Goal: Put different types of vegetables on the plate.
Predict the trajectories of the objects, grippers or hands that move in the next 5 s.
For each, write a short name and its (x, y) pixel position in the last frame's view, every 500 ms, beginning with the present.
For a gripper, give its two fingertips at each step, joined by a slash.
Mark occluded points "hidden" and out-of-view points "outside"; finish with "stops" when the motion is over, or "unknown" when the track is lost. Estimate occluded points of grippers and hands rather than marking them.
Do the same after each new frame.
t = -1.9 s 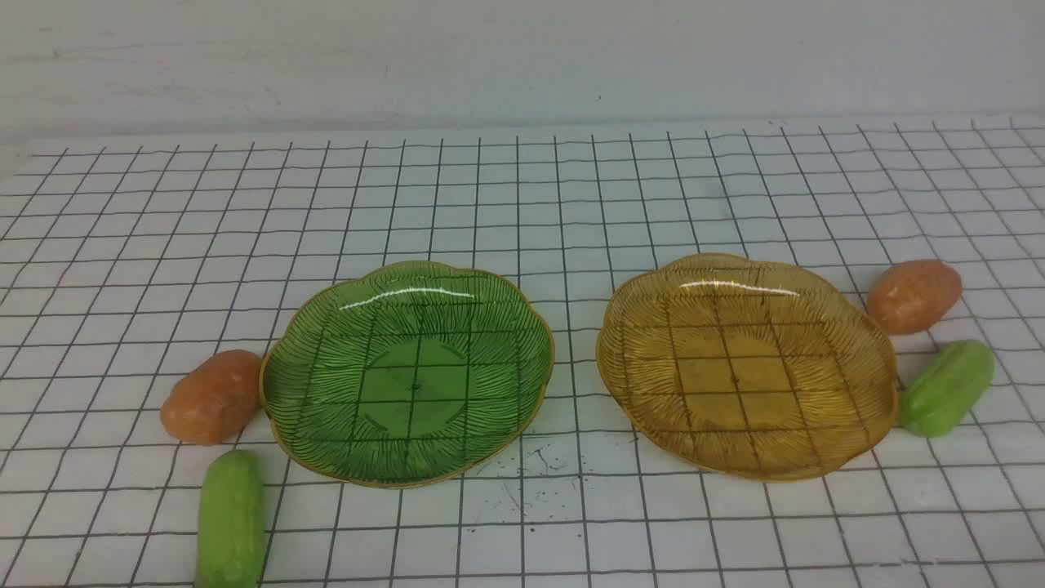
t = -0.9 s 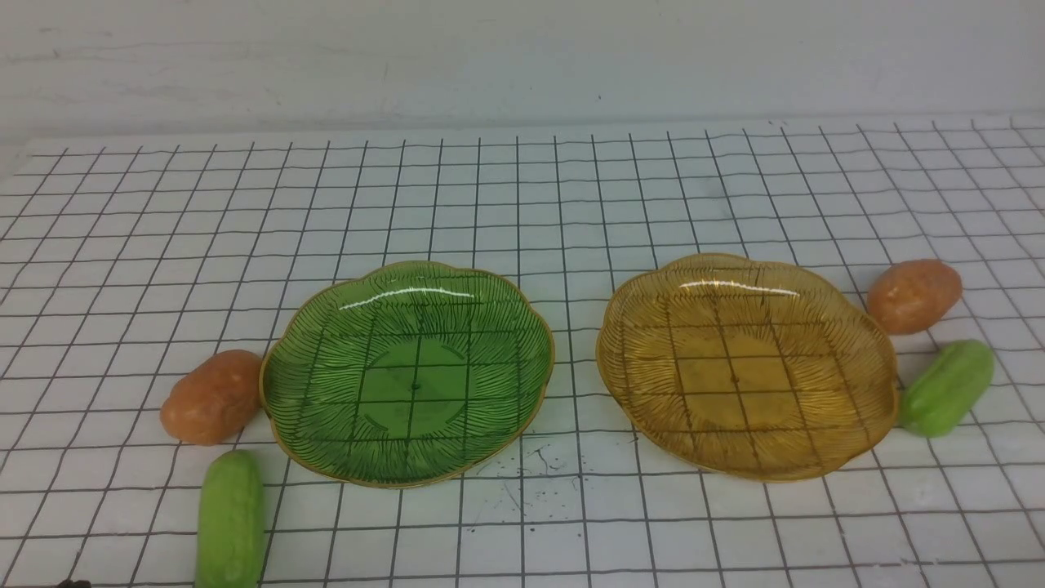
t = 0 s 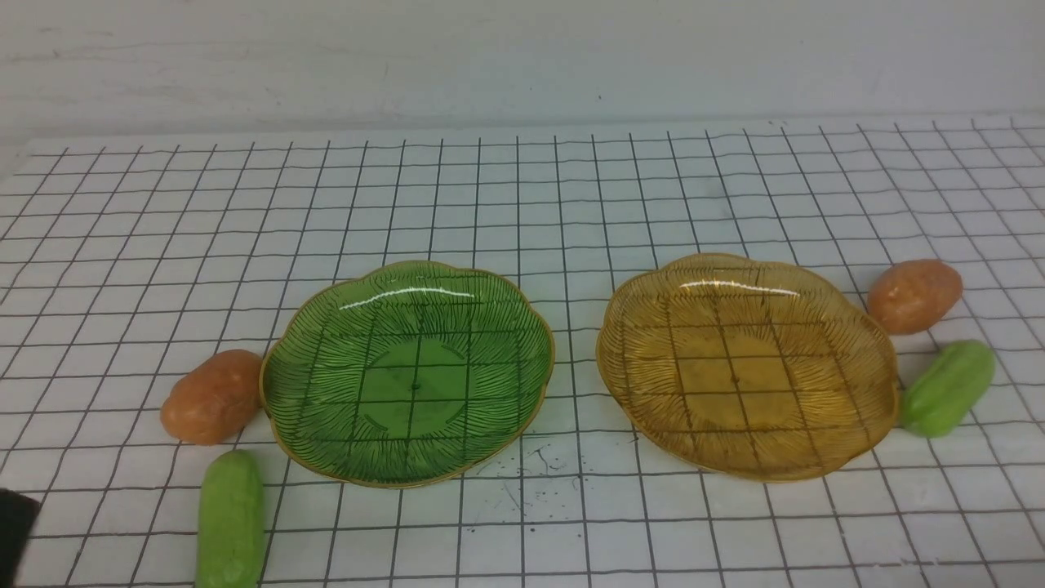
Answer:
green cucumber: (230, 523) (230, 523) (230, 523) (230, 523) (247, 495) (330, 359) (372, 349) (403, 368) (422, 372) stops
green cucumber: (947, 387) (947, 387) (947, 387) (947, 387) (947, 387) (947, 387) (947, 387) (948, 379) (953, 315) (694, 316) (497, 331)
robot's left gripper: (42, 512)/(42, 512) (131, 410)/(131, 410) (152, 545)/(152, 545) (178, 495)/(239, 495) (210, 552)/(262, 550) (283, 400)/(333, 409) (380, 337)/(422, 351) (374, 361)/(438, 384) (337, 308)/(338, 308) (171, 319)/(171, 319) (176, 345)/(200, 344)
robot's right gripper: outside outside outside (999, 444)/(999, 444) (888, 422)/(888, 422) (1016, 312)/(1016, 312) (1001, 350)/(1023, 358) (931, 366)/(1005, 399) (968, 335)/(1017, 356) (569, 307)/(610, 311) (462, 338)/(503, 342)

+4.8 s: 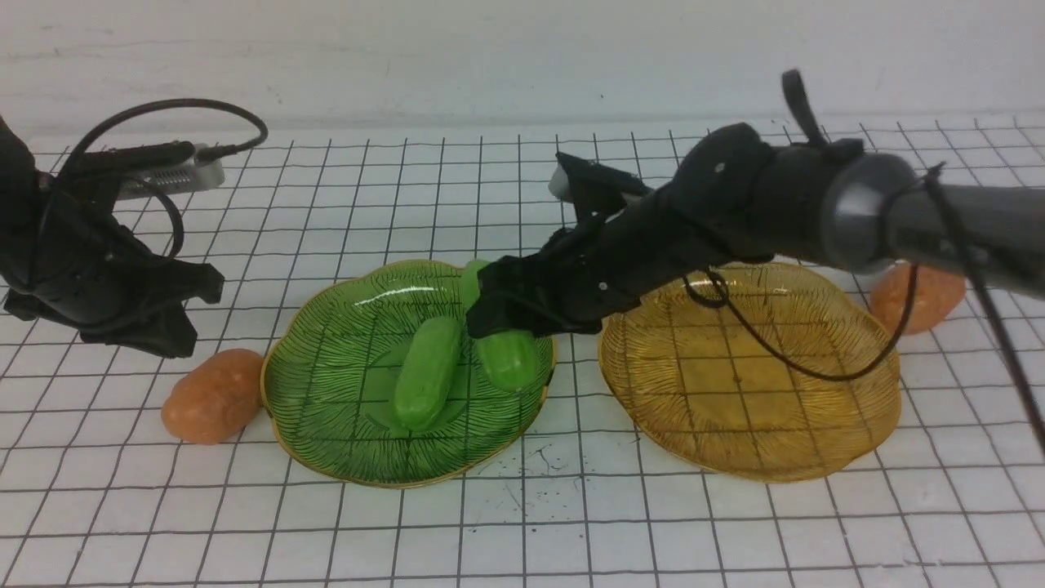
green cucumber: (500, 327) (492, 339) (484, 351) (477, 363) stops
brown potato: (214, 397) (207, 393) (201, 389) (194, 385) (555, 302) (701, 346) (711, 369) (707, 380) stops
brown potato: (914, 296) (914, 296) (914, 296) (914, 296) (914, 296) (914, 296) (895, 272) (870, 243) (822, 302) (826, 350) (812, 358)
robot's left gripper: (183, 344)/(187, 344) (155, 346)/(223, 347) (170, 392)/(237, 398) (161, 385)/(222, 386) (519, 284)/(577, 302) (681, 349)/(737, 376) (669, 380)/(736, 413) (543, 233)/(544, 233) (402, 212)/(402, 212) (321, 300)/(321, 300) (189, 268)/(189, 268)
robot's right gripper: (480, 324)/(520, 326) (459, 336)/(511, 342) (606, 180)/(658, 192) (895, 145)/(967, 148) (966, 217)/(1032, 244) (921, 271)/(978, 306) (890, 266)/(938, 306) (934, 134)/(980, 154) (802, 297)/(852, 302) (771, 314)/(838, 320) outside

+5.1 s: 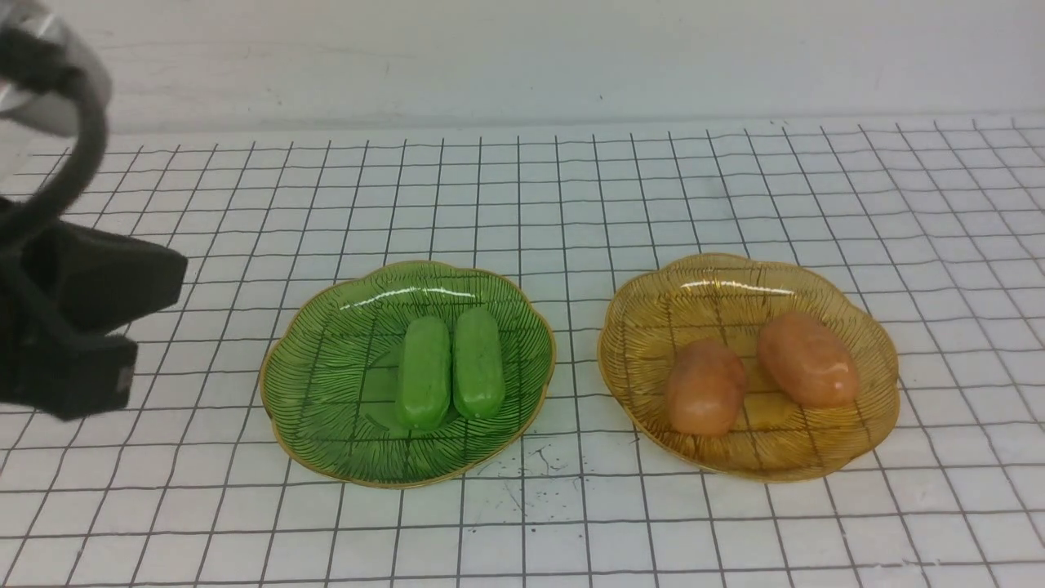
robot's left gripper: (172, 270)/(172, 270) (180, 330)/(180, 330) (39, 318)/(39, 318) outside outside outside outside stops

